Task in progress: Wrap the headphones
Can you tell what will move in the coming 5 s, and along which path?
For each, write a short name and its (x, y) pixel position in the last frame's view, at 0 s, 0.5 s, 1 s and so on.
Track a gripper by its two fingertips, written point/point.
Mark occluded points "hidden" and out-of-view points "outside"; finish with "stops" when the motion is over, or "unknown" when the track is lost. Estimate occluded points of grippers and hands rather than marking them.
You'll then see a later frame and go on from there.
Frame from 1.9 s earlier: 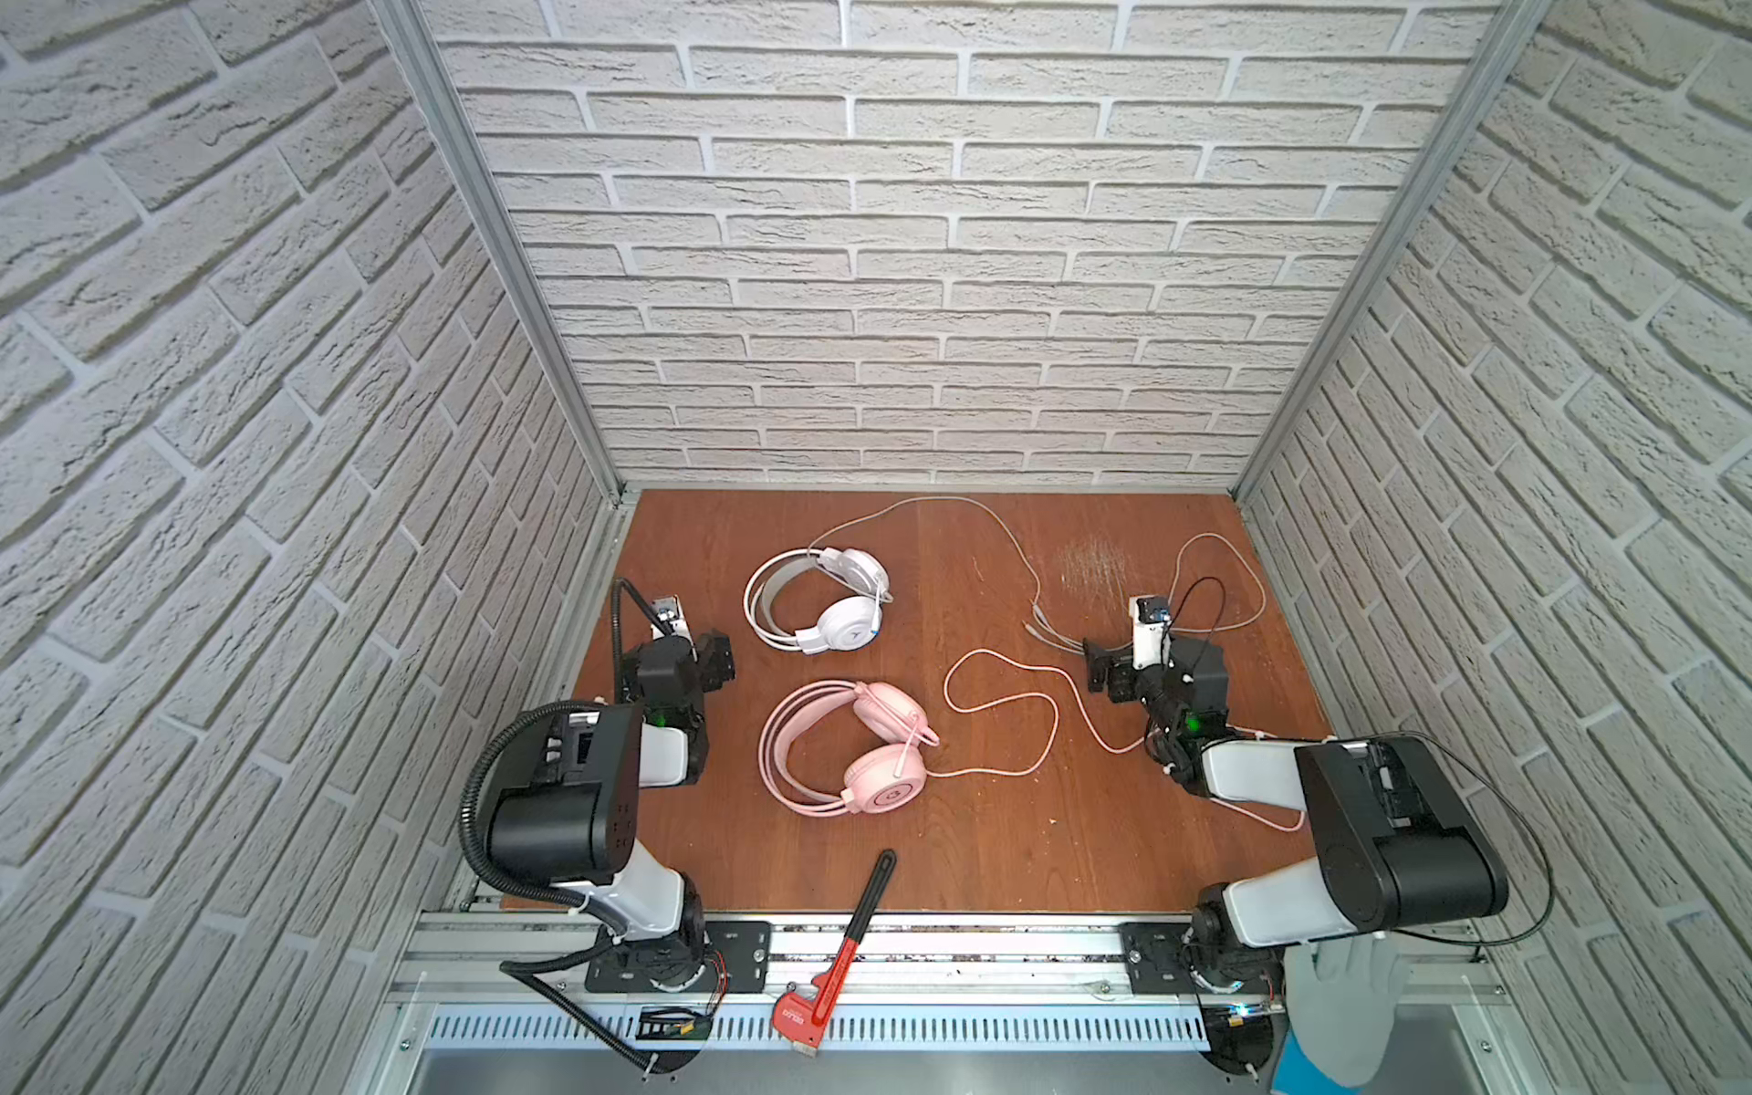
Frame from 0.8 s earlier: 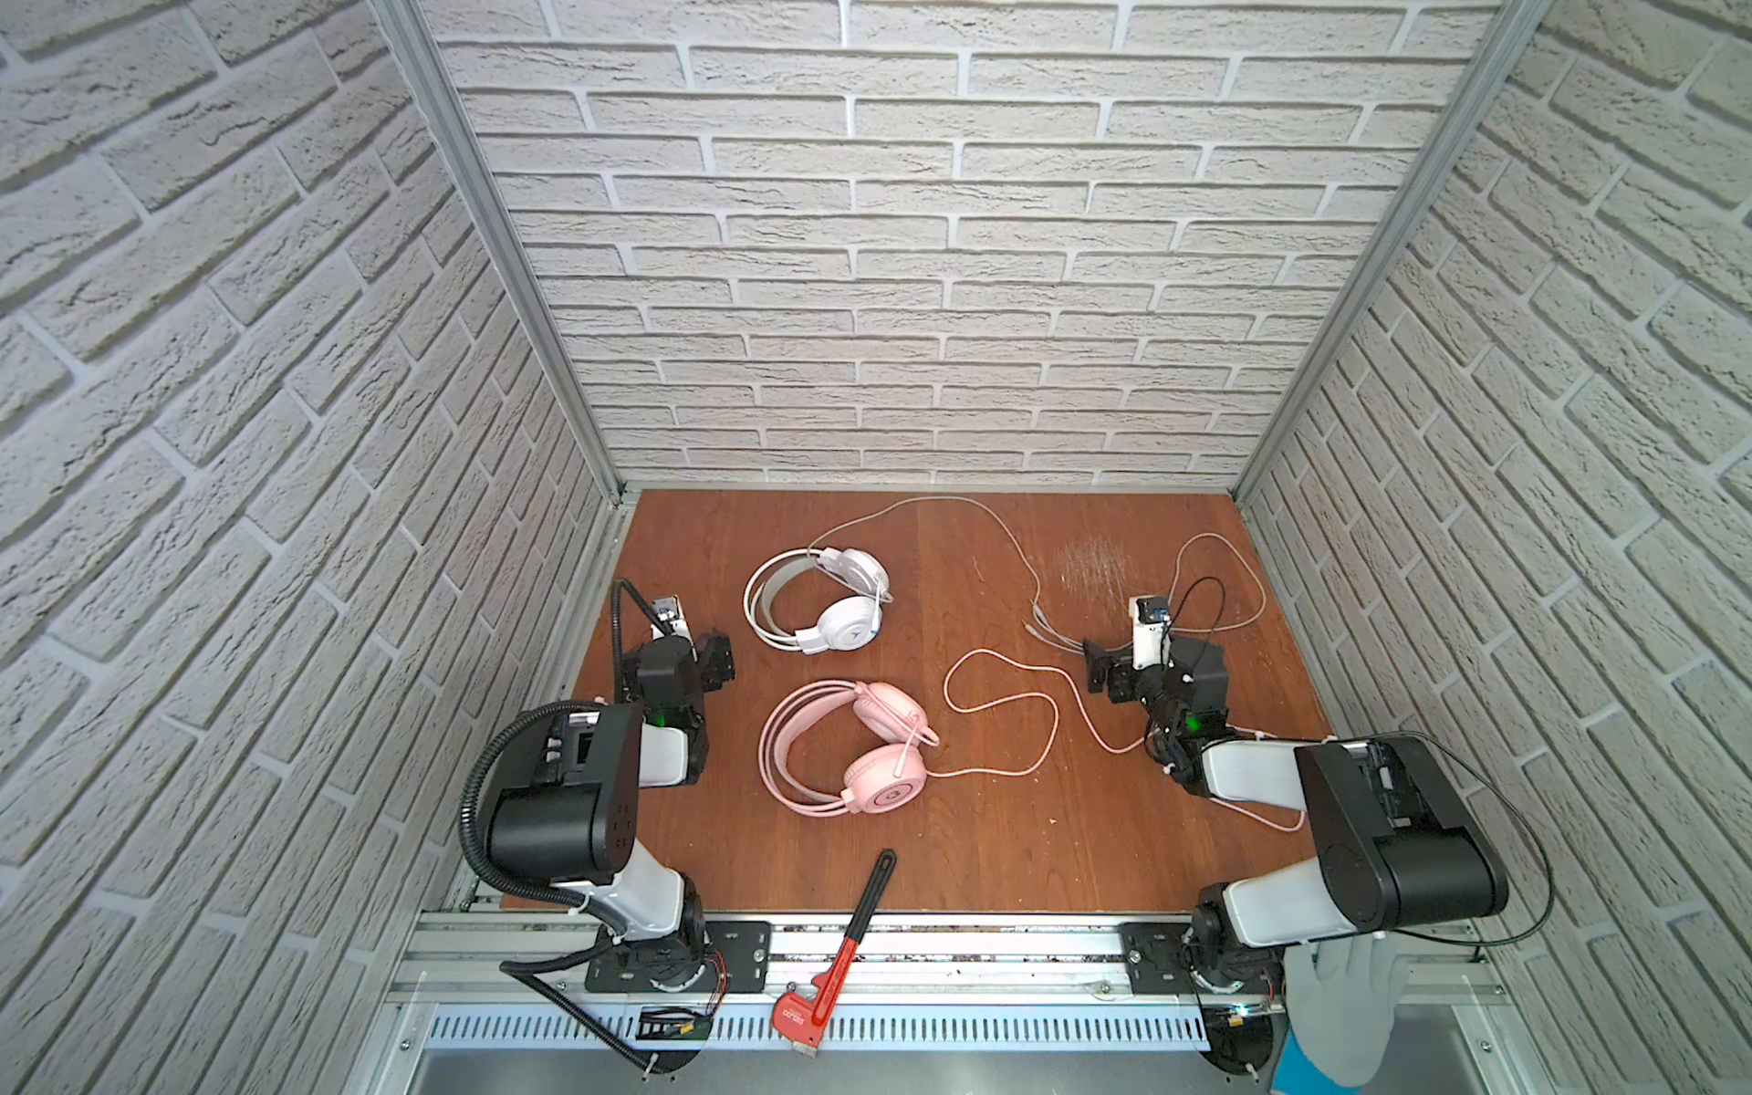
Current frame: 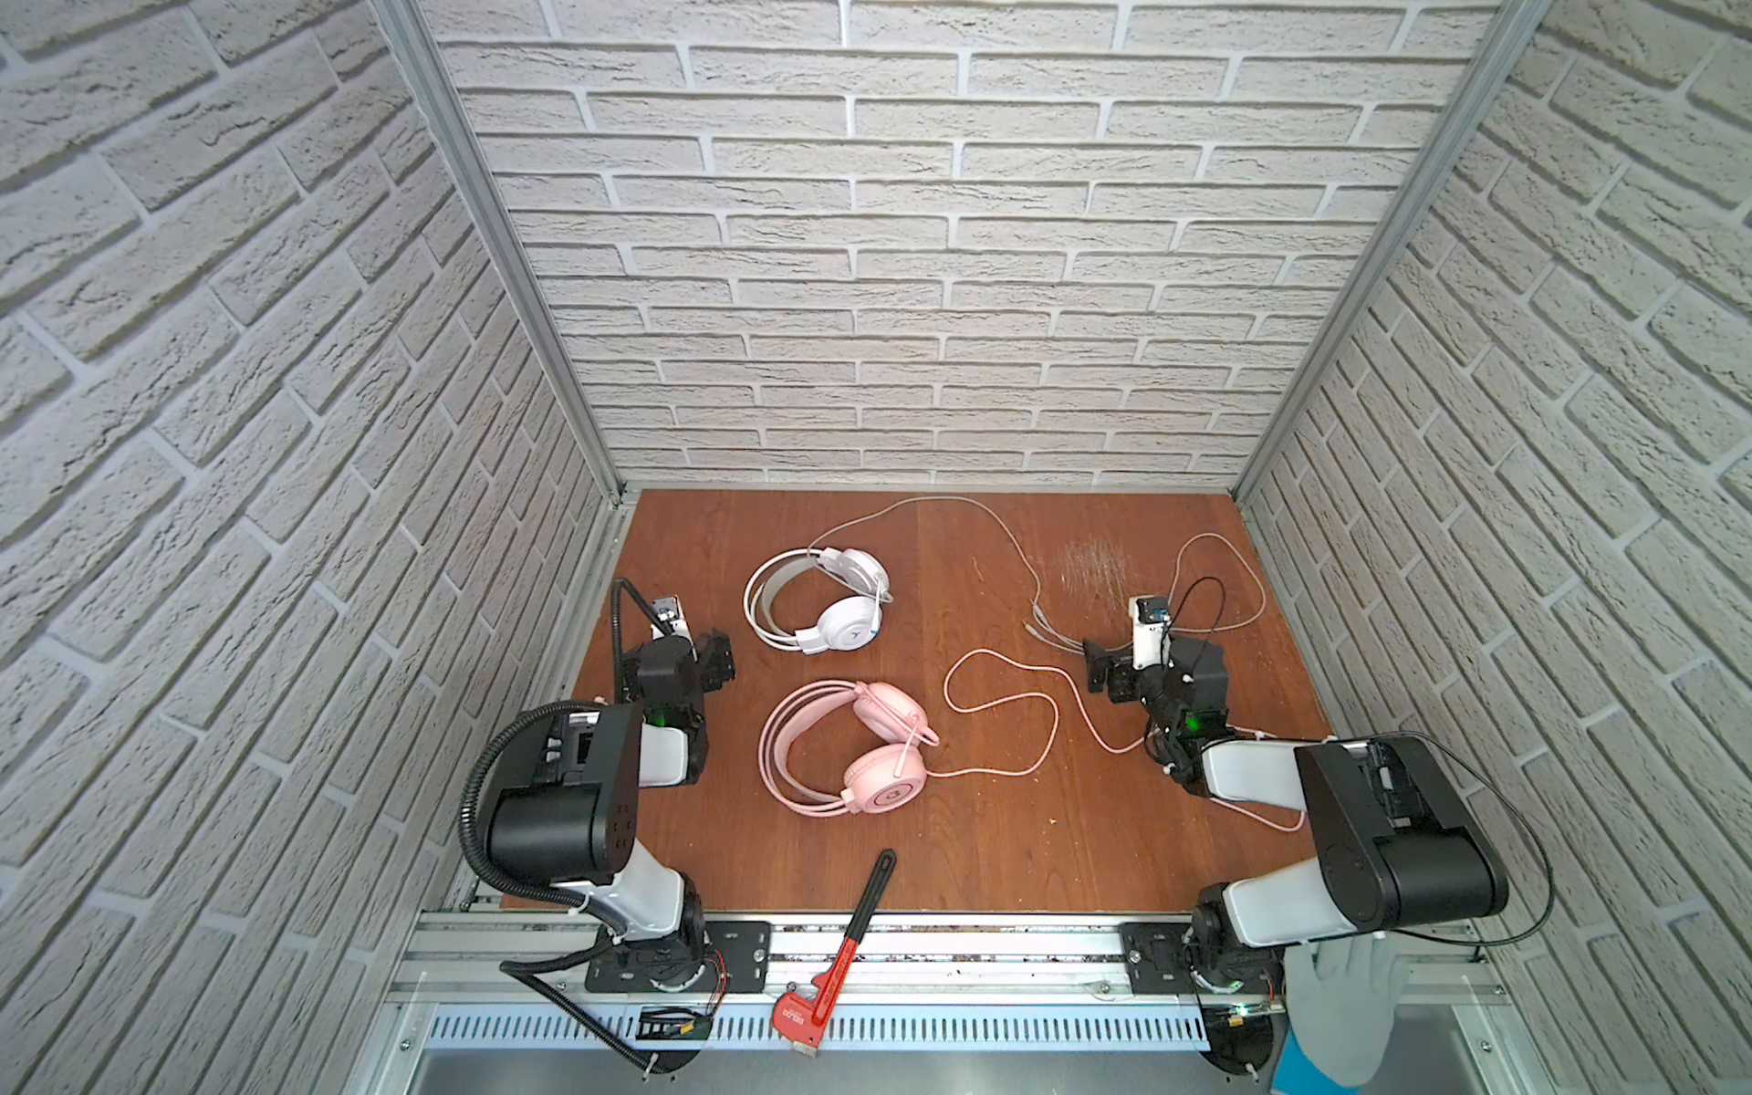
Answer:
robot's left gripper: (646, 649)/(709, 632) (643, 607)/(710, 593) (624, 594)/(696, 570) (665, 672)/(737, 644) (702, 749)/(770, 716) (732, 792)/(795, 756) (743, 789)/(802, 755) (753, 792)/(799, 768) (756, 789)/(793, 772) (765, 782)/(786, 772) (773, 776)/(778, 773)
robot's right gripper: (1085, 642)/(1144, 633) (1102, 611)/(1166, 606) (1099, 609)/(1157, 614) (1088, 641)/(1144, 641) (1081, 663)/(1133, 660) (1059, 675)/(1107, 667) (1037, 686)/(1081, 675) stops

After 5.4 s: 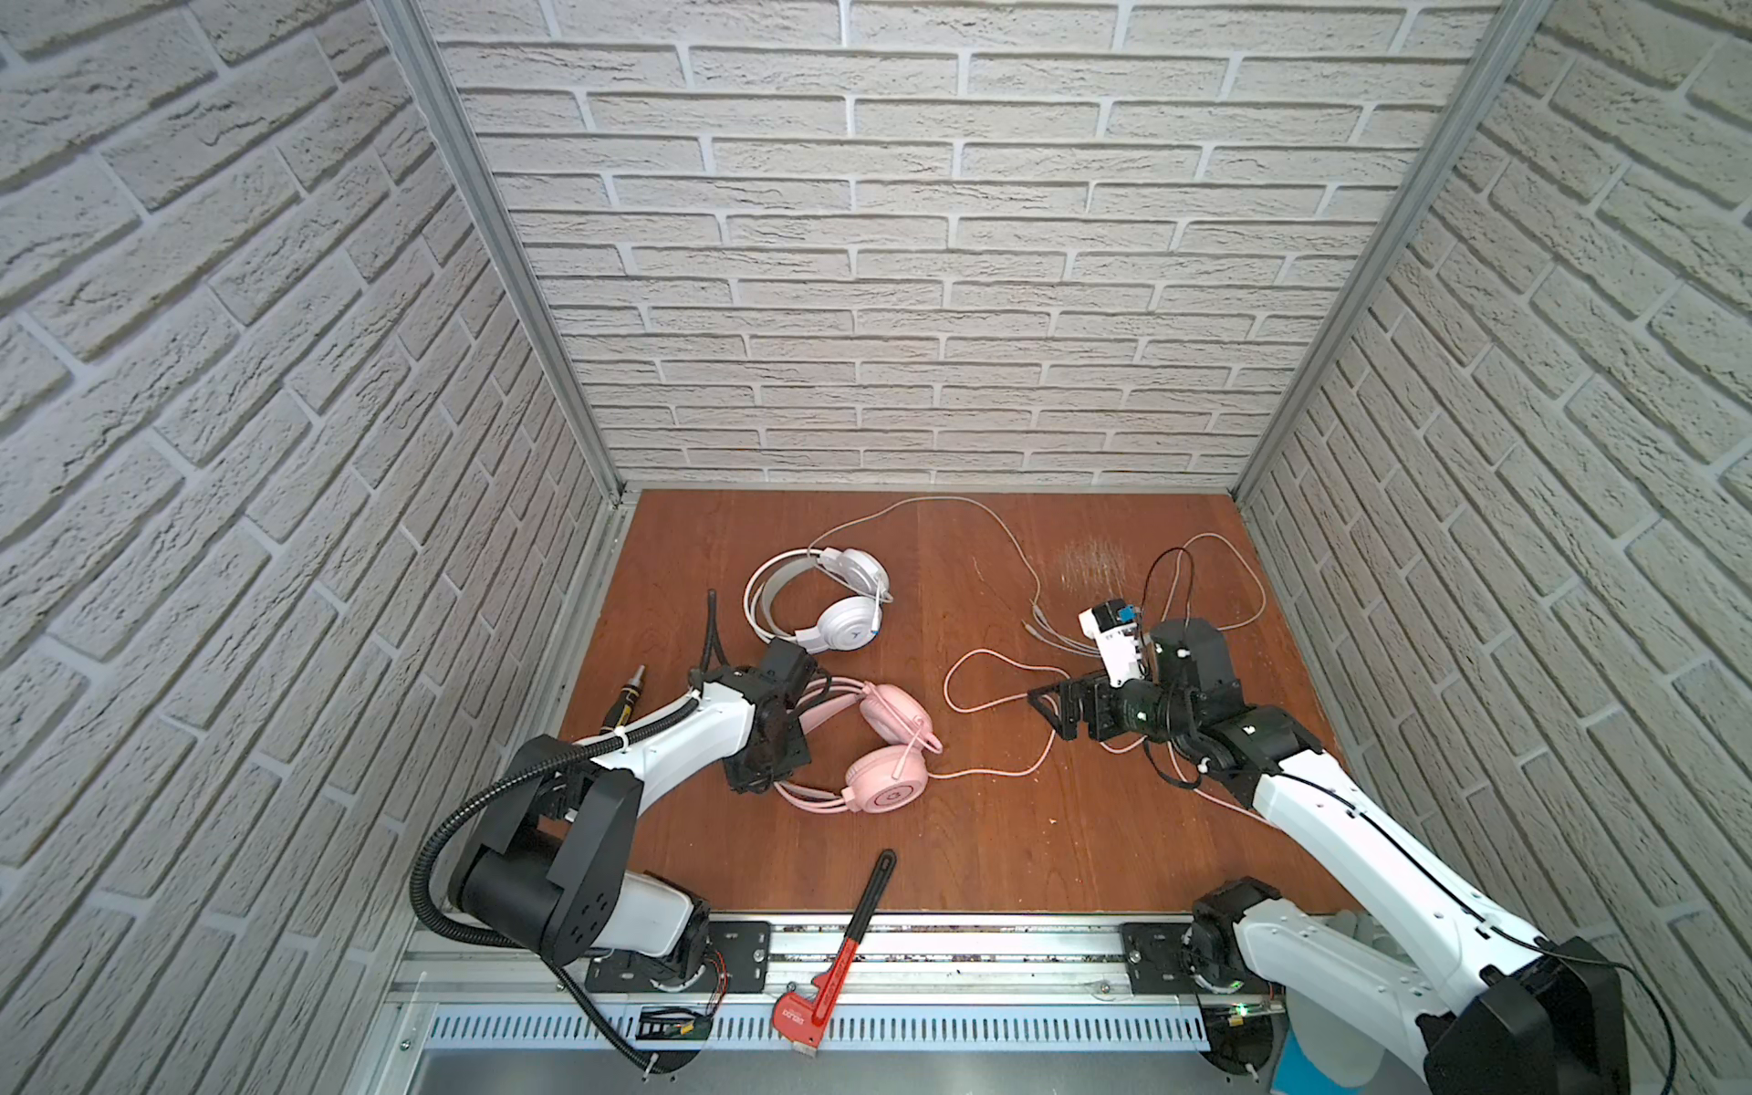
pink headphones: (851, 747) (863, 741) (876, 729) (886, 714) (891, 698) (892, 684) (889, 678) (884, 690) (890, 702) (896, 689) (901, 676)
robot's left gripper: (773, 774)/(777, 773) (778, 734)/(781, 733) (791, 725)/(794, 724) (807, 701)/(810, 700) (813, 686)/(816, 685) (809, 678)/(812, 677) (808, 672)/(811, 671) (805, 687)/(807, 687) (812, 699)/(814, 699) (825, 682)/(827, 681) (829, 671)/(830, 670)
robot's right gripper: (1030, 696)/(1079, 681) (1031, 696)/(1080, 680) (1017, 699)/(1061, 682) (984, 715)/(1023, 697) (957, 731)/(992, 715) (948, 750)/(982, 734) (953, 747)/(966, 740) (960, 704)/(961, 703) (953, 666)/(954, 666) (950, 690)/(951, 690) (946, 713)/(952, 710)

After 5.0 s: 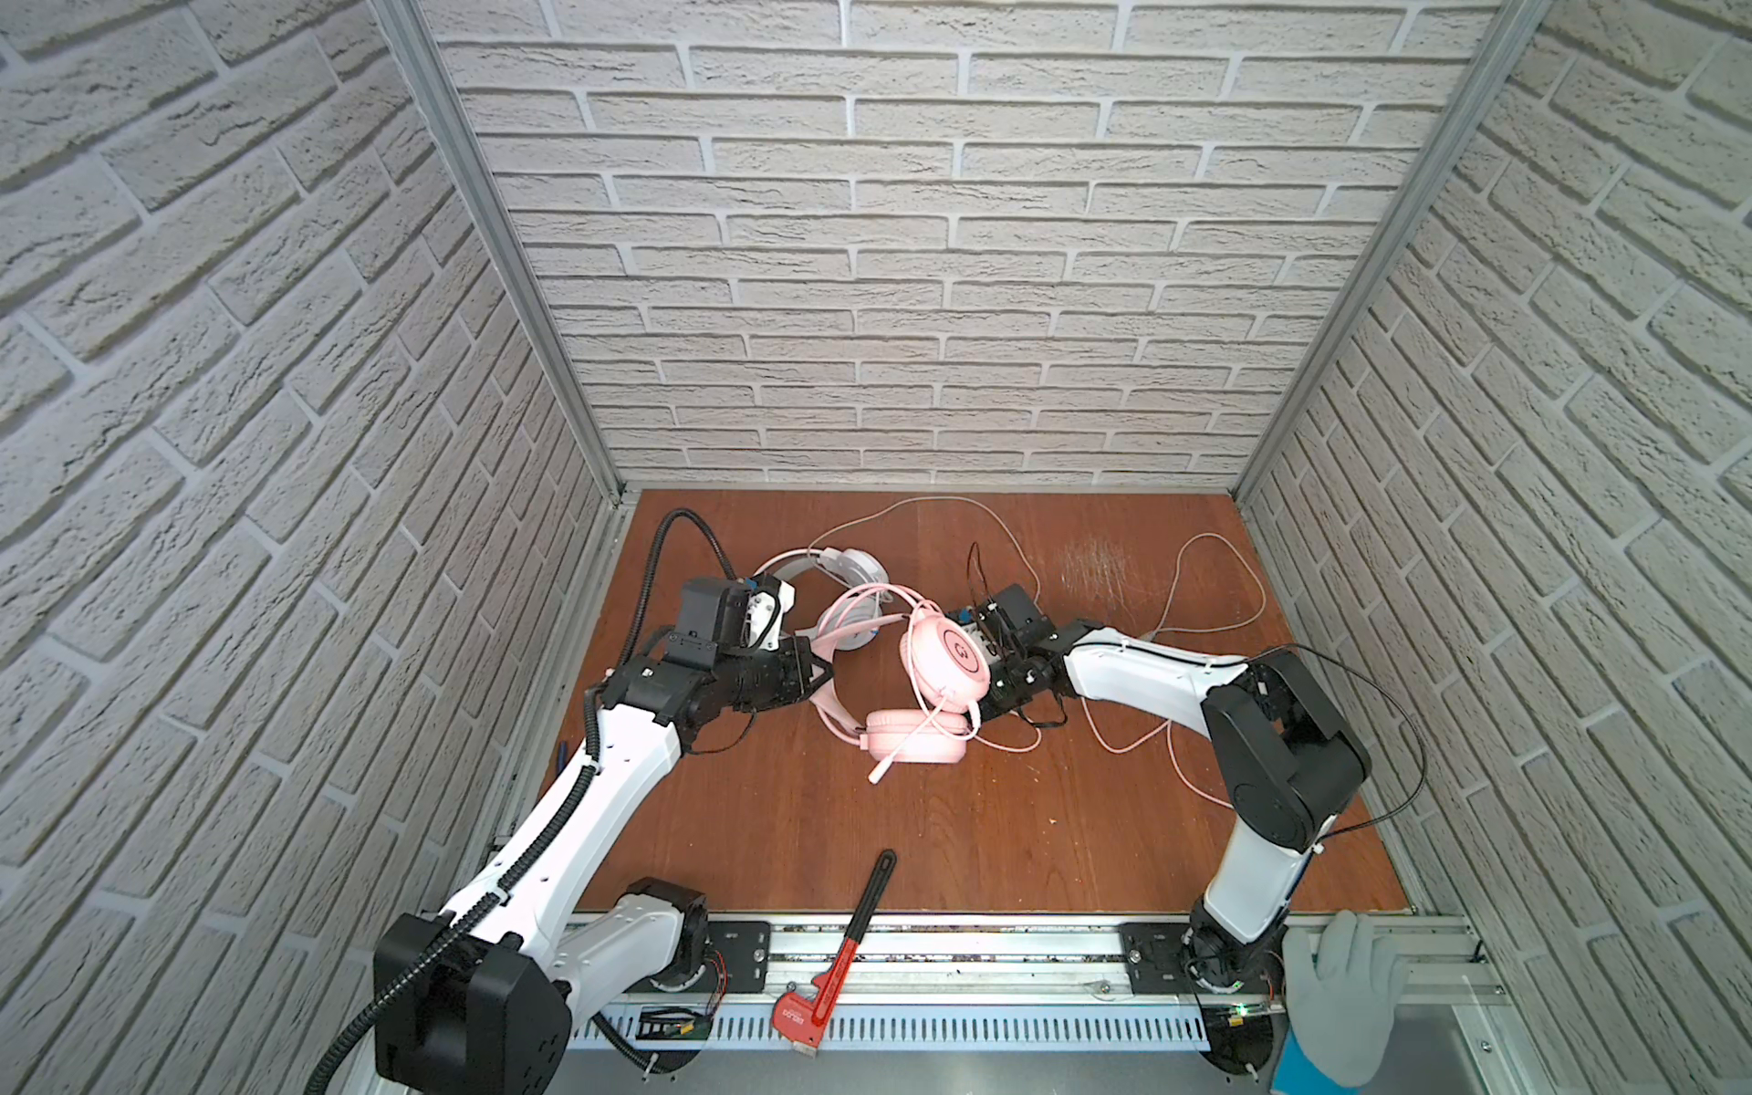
pink headphones: (901, 676) (894, 651) (883, 621) (849, 580) (839, 569) (838, 564) (840, 568) (840, 578) (849, 589) (853, 602) (857, 619)
robot's left gripper: (829, 671)/(830, 670) (823, 655)/(825, 654) (810, 626)/(812, 625) (780, 603)/(782, 601) (774, 589)/(775, 587) (777, 587)/(779, 585) (778, 593)/(780, 591) (778, 612)/(779, 610) (779, 620)/(780, 618) (783, 641)/(784, 639) (783, 647)/(785, 645)
robot's right gripper: (946, 713)/(952, 710) (944, 731)/(955, 727) (937, 733)/(954, 726) (935, 733)/(951, 727) (935, 733)/(950, 727) (918, 726)/(935, 719) (928, 723)/(932, 721) (946, 741)/(947, 740) (961, 765)/(961, 764) stops

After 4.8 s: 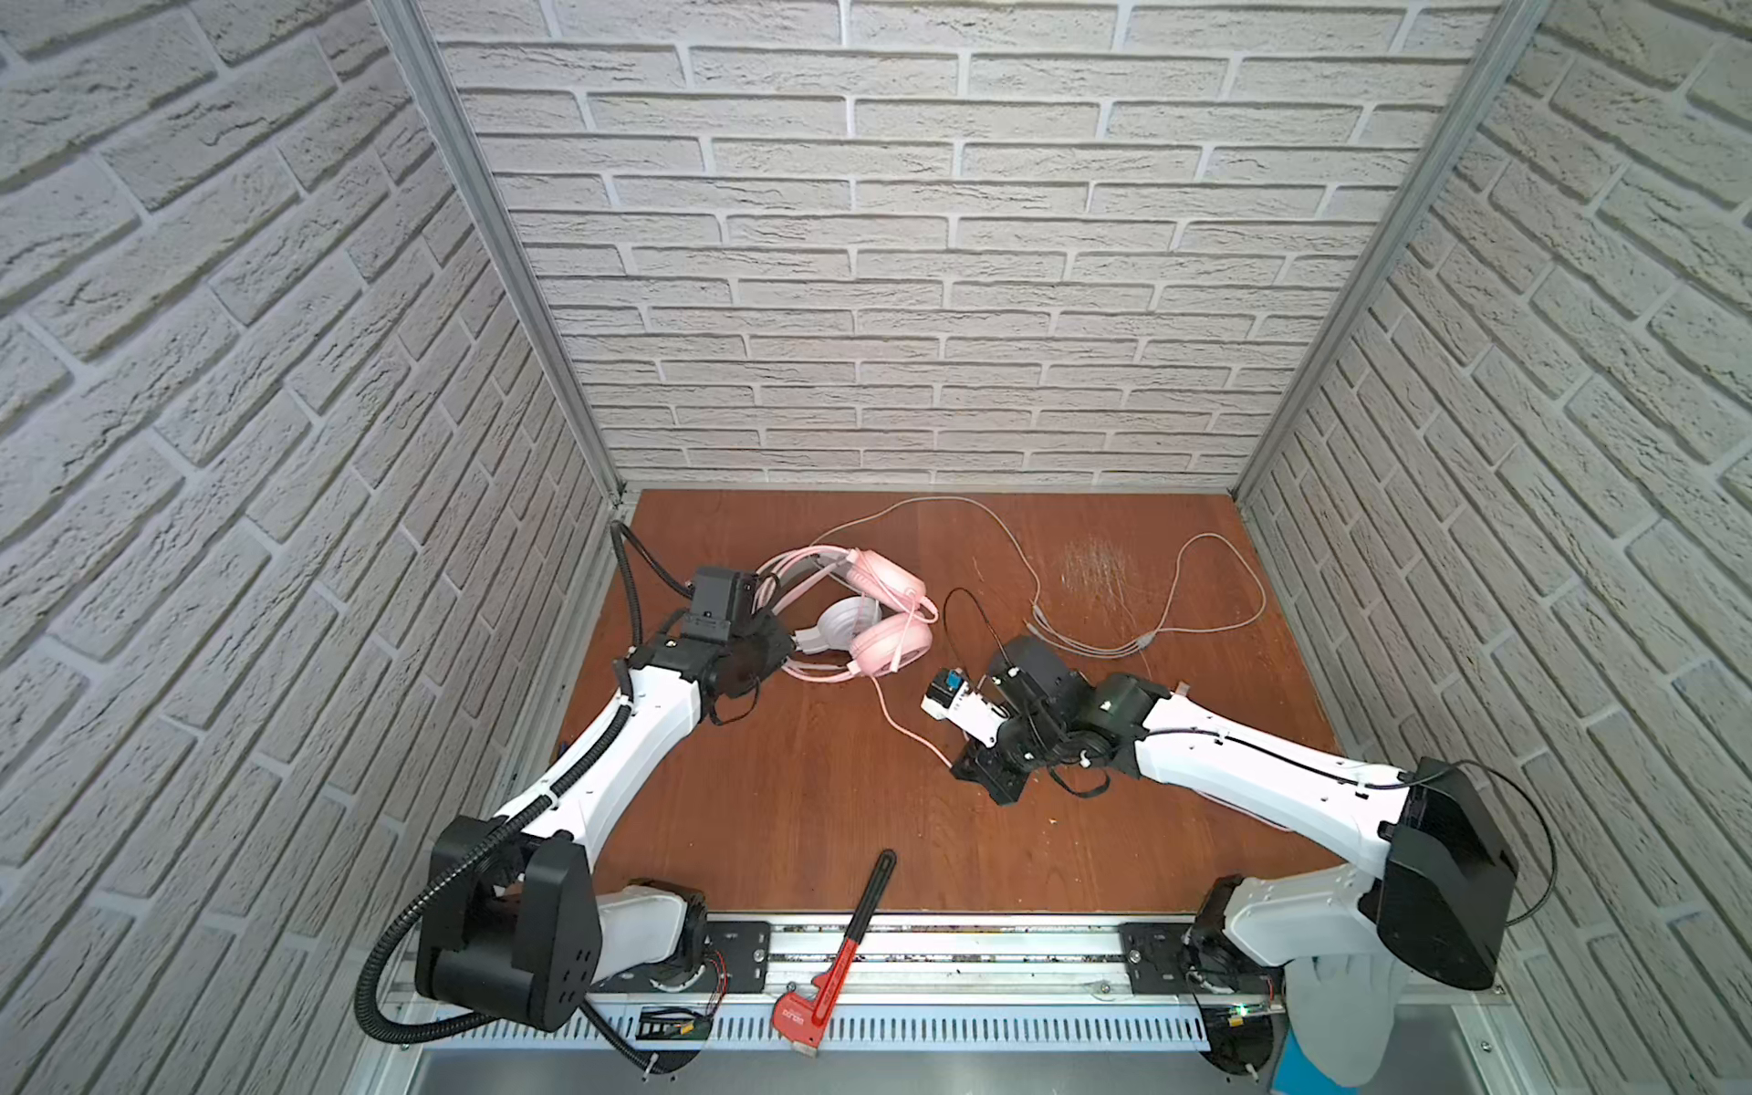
pink headphones: (851, 613) (868, 630) (881, 653) (879, 673) (876, 693) (882, 707) (887, 715) (894, 721) (898, 723) (896, 730) (893, 745)
robot's left gripper: (778, 647)/(781, 646) (784, 656)/(787, 654) (797, 677)/(799, 676) (790, 679)/(793, 678) (785, 690)/(788, 689) (796, 695)/(799, 695) (802, 698)/(805, 697) (813, 701)/(816, 701) (822, 697)/(825, 697) (812, 730)/(815, 730) (808, 752)/(811, 751)
robot's right gripper: (954, 773)/(955, 772) (955, 772)/(955, 771) (954, 768)/(954, 766) (954, 755)/(954, 754) (954, 734)/(954, 732) (955, 686)/(956, 684) (951, 661)/(952, 659) (953, 653)/(954, 652) (958, 659)/(963, 655) (957, 672)/(967, 663) (955, 684)/(966, 676)

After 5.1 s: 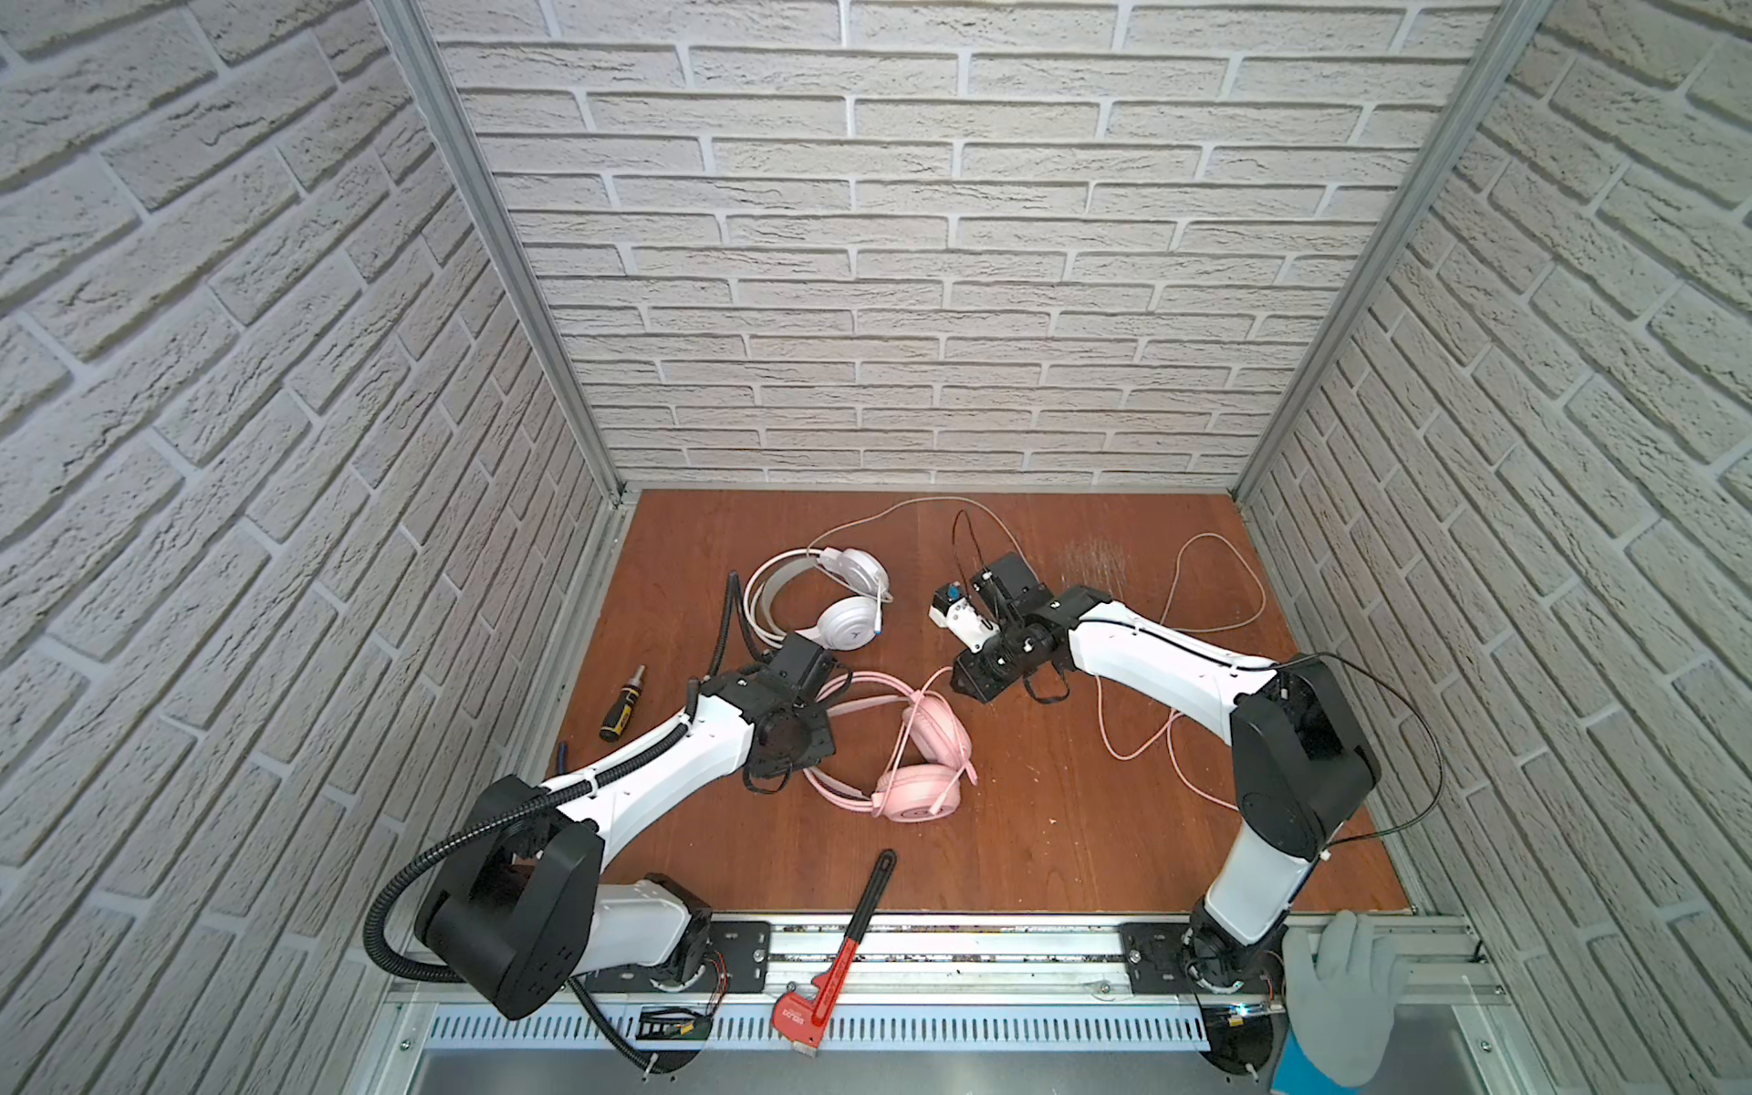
robot's right gripper: (955, 685)/(966, 676) (954, 686)/(964, 678) (954, 689)/(964, 681) (952, 689)/(963, 681) (952, 690)/(964, 681) (953, 691)/(964, 683) (954, 692)/(965, 684) (955, 687)/(968, 678) (942, 688)/(957, 677) (978, 668)/(997, 658) (1056, 669)/(1080, 665)

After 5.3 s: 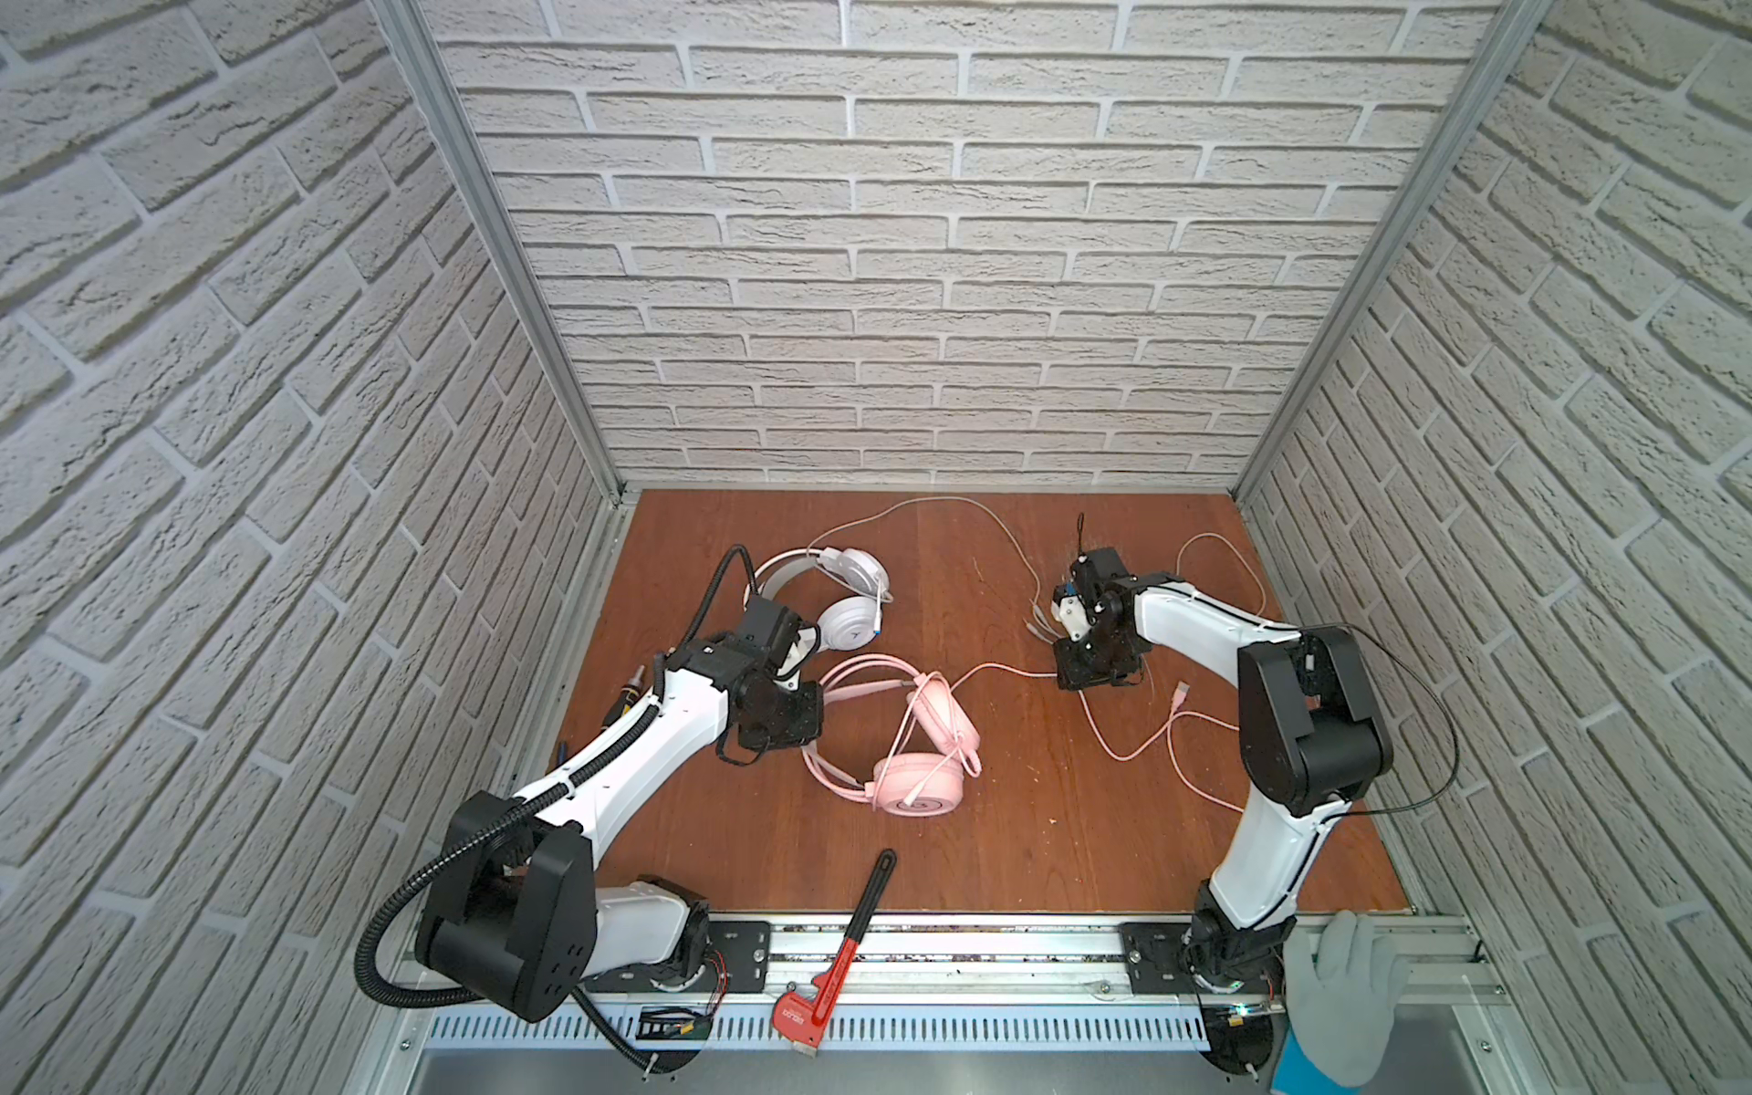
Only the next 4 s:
pink headphones: (892, 736) (892, 721) (894, 685) (890, 656) (877, 625) (864, 598) (858, 588) stops
robot's left gripper: (814, 734)/(816, 733) (816, 723)/(818, 722) (819, 696)/(821, 695) (812, 679)/(814, 677) (799, 654)/(802, 652) (790, 635)/(792, 633) (789, 626)/(791, 624) stops
robot's right gripper: (1060, 684)/(1082, 679) (1069, 697)/(1074, 696) (1062, 715)/(1064, 714) (1050, 715)/(1052, 715) (1033, 730)/(1035, 729) (1011, 738)/(1013, 736) (989, 751)/(990, 750) (962, 761)/(964, 759) (948, 797)/(949, 795)

